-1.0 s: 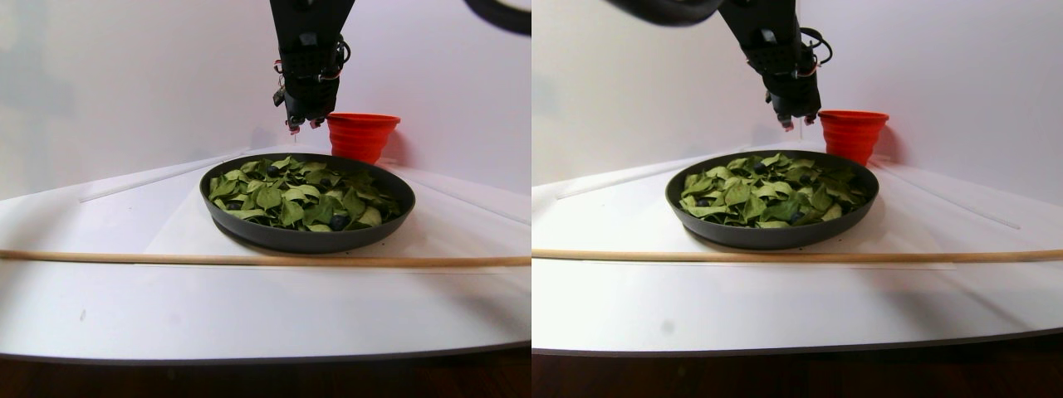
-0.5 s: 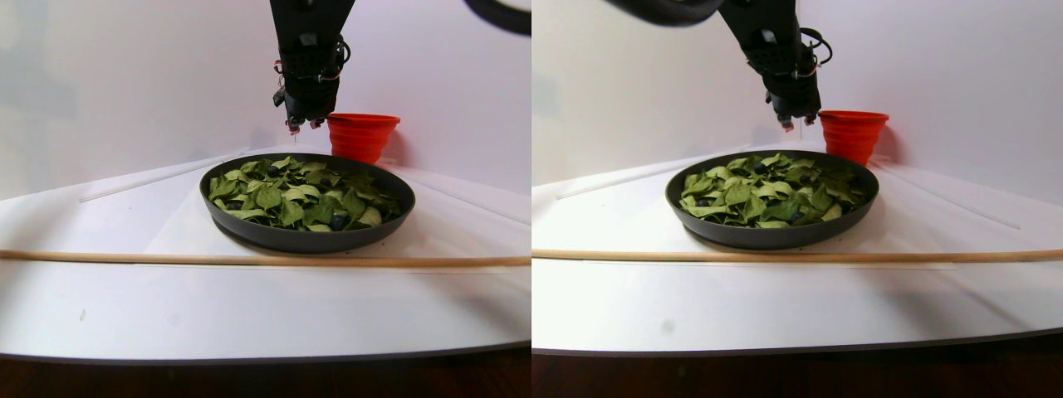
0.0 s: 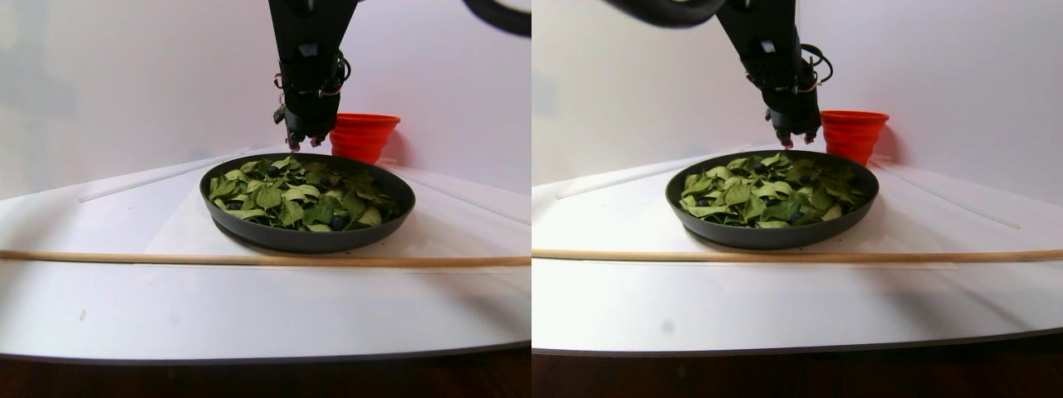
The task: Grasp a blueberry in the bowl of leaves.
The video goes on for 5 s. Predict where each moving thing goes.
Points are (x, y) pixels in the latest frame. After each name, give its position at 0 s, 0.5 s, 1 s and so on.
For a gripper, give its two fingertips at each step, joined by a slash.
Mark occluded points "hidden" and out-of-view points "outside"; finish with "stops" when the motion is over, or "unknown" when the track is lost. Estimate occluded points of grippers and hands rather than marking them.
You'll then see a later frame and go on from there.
black robot gripper: (294, 148)/(316, 143) (294, 144)/(317, 141) (294, 137)/(317, 133) (294, 132)/(318, 127) (296, 129)/(319, 122) (297, 126)/(322, 121) (299, 116)/(324, 111) (304, 116)/(330, 109) (306, 116)/(333, 109) (309, 127)/(337, 120) (310, 141)/(337, 135)

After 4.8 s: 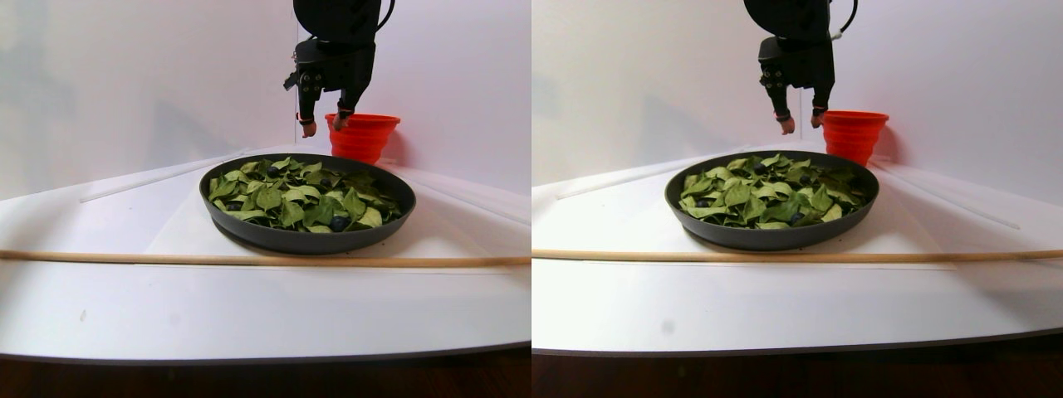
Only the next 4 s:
black robot gripper: (309, 134)/(337, 128) (310, 149)/(337, 143) (307, 159)/(334, 152) (301, 165)/(330, 159) (298, 169)/(328, 164) (298, 172)/(326, 167) stops

